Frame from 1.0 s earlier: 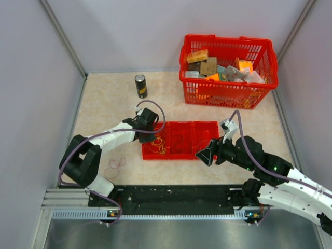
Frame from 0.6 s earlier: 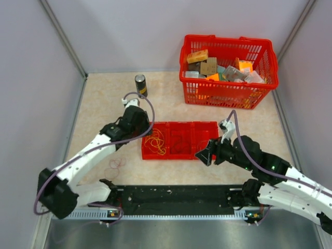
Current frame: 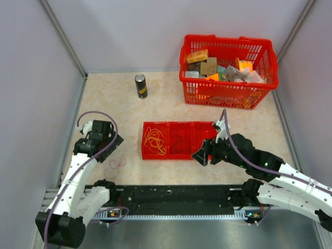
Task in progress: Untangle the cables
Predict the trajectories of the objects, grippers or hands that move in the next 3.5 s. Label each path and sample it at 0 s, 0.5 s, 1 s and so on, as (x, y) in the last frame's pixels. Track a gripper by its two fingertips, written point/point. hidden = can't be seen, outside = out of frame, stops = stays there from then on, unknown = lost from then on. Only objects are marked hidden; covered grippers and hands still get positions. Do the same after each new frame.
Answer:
thin pink cable: (115, 168) (136, 159) (161, 148) (185, 140) (204, 141) (205, 145) stops
robot's left gripper: (107, 155)/(120, 142) (116, 161)/(116, 161) (132, 120)/(132, 120) (189, 133)/(189, 133) (204, 135)/(204, 135) (199, 134)/(212, 135) (174, 113)/(187, 119) (121, 98)/(135, 108)
robot's right gripper: (193, 155)/(202, 150) (193, 155)/(202, 150) (192, 155)/(201, 151) (216, 143)/(224, 139) (229, 144)/(236, 140) (229, 144)/(237, 140) (231, 131)/(249, 127) (268, 111)/(292, 110)

